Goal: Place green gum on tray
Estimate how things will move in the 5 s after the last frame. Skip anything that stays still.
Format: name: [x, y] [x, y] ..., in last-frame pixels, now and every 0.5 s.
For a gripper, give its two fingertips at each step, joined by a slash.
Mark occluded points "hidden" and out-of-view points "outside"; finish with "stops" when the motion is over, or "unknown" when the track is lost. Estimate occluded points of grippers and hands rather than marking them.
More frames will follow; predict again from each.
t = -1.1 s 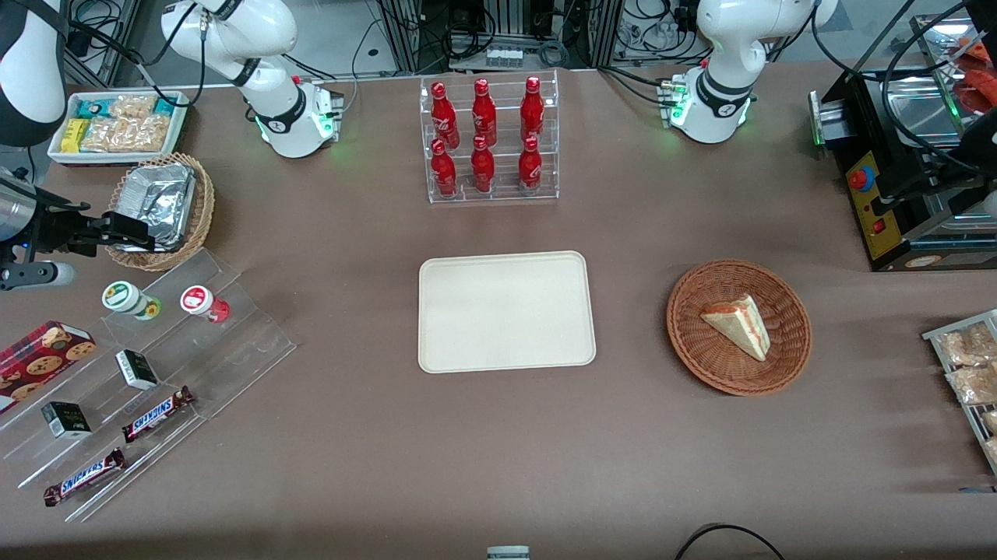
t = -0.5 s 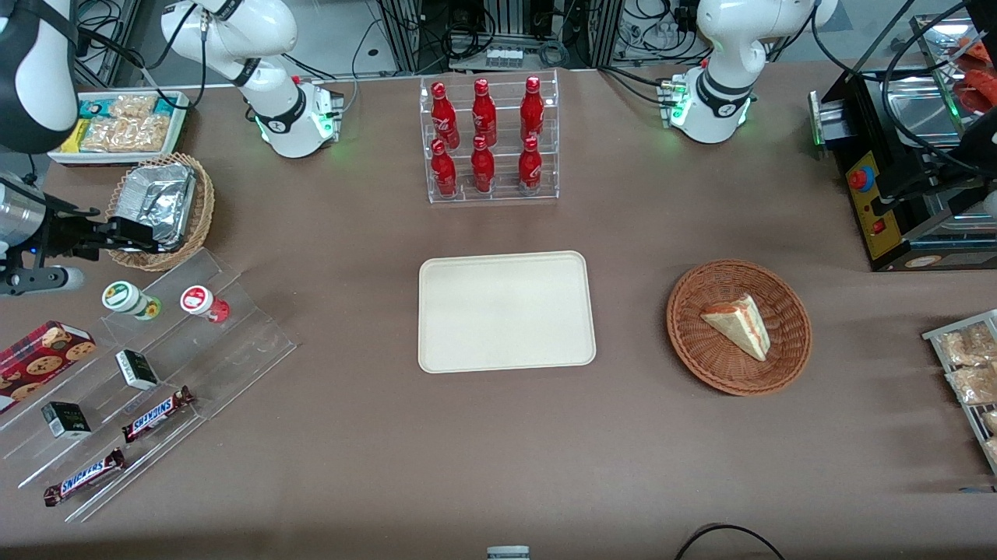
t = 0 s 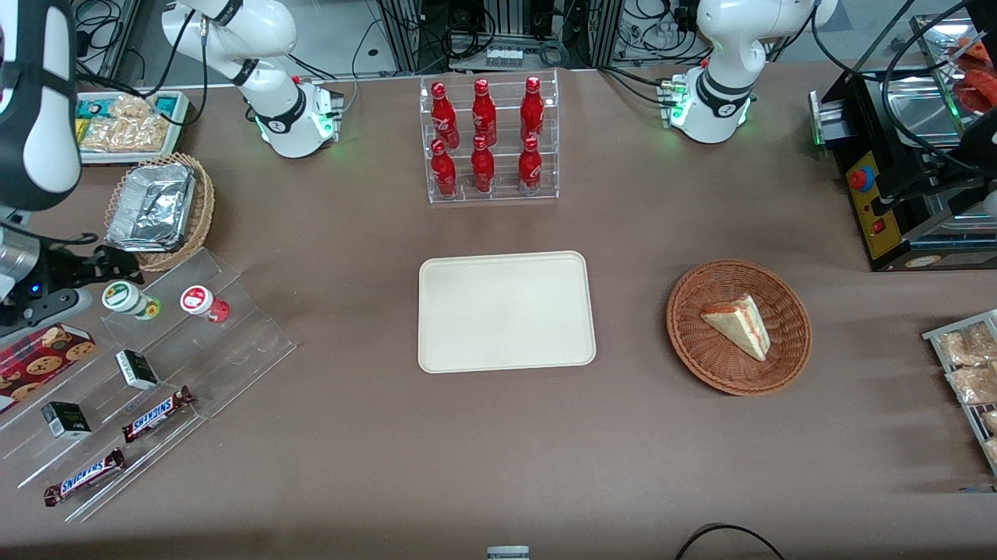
green gum bottle with white lid: [131, 300] [131, 300] [131, 300] [131, 300] [131, 300] [131, 300] [129, 299] [201, 306] hidden hidden hidden
gripper: [89, 303]/[141, 280] [68, 318]/[114, 287] [81, 315]/[124, 284] [95, 312]/[137, 282] [101, 313]/[142, 286] [112, 310]/[138, 292] [106, 308]/[134, 288] [190, 312]/[219, 295] [297, 310]/[327, 299] [404, 304]/[433, 299] [467, 301]/[494, 300]

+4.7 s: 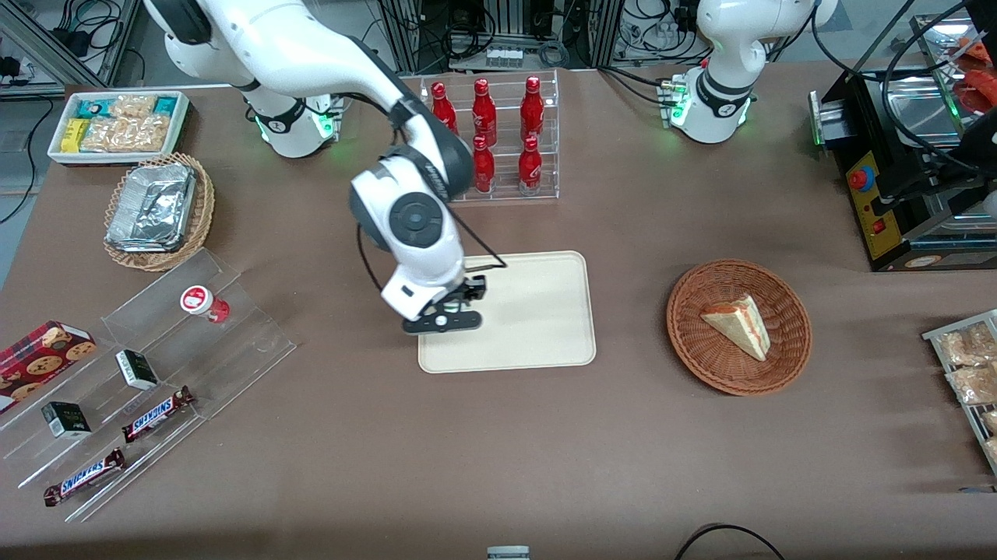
gripper: [439, 304]/[467, 302] [477, 300]/[503, 299] [487, 300]/[513, 299] [490, 301]/[516, 300] [480, 305]/[521, 303] [481, 304]/[522, 302] [471, 296]/[515, 292] [404, 307]/[450, 296] [308, 330]/[355, 311] [219, 336]/[267, 321] [163, 305]/[213, 293]

